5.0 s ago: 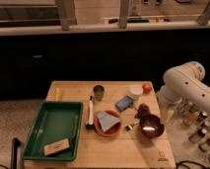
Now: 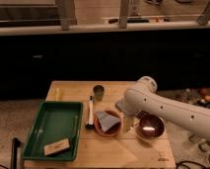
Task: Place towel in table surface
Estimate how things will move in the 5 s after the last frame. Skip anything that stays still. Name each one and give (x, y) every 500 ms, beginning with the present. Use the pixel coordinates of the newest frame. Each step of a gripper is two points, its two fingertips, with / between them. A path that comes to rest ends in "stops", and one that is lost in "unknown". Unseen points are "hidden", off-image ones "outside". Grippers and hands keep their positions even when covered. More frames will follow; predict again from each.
robot's right gripper: (126, 129)/(120, 106) (123, 129)/(117, 106) (121, 129)/(115, 107) (119, 129)/(112, 107) (118, 129)/(111, 107) (118, 128)/(110, 106) (118, 127)/(110, 106) (119, 127)/(111, 106) (116, 127)/(107, 107) (113, 129)/(103, 109) (112, 131)/(102, 111)

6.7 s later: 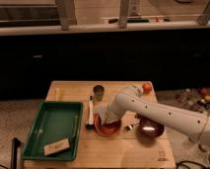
gray towel: (105, 115) (104, 117) (103, 119) (102, 120) (101, 122) (101, 124) (99, 125) (96, 132) (93, 139) (92, 144) (92, 145)
robot's right gripper: (106, 122)/(105, 121) (104, 120)/(103, 119) (104, 119)/(103, 118) (104, 121)/(103, 120) (105, 126)/(104, 125) (105, 129)/(104, 128) (104, 131)/(103, 130) (101, 136)/(99, 135) (98, 142)/(96, 141) (96, 147)/(94, 146) (95, 150)/(93, 150)

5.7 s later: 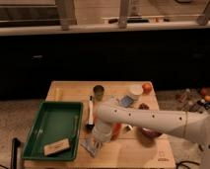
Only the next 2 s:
robot's right gripper: (101, 155)/(90, 150) (108, 157)/(85, 147) (108, 157)/(85, 147) stops

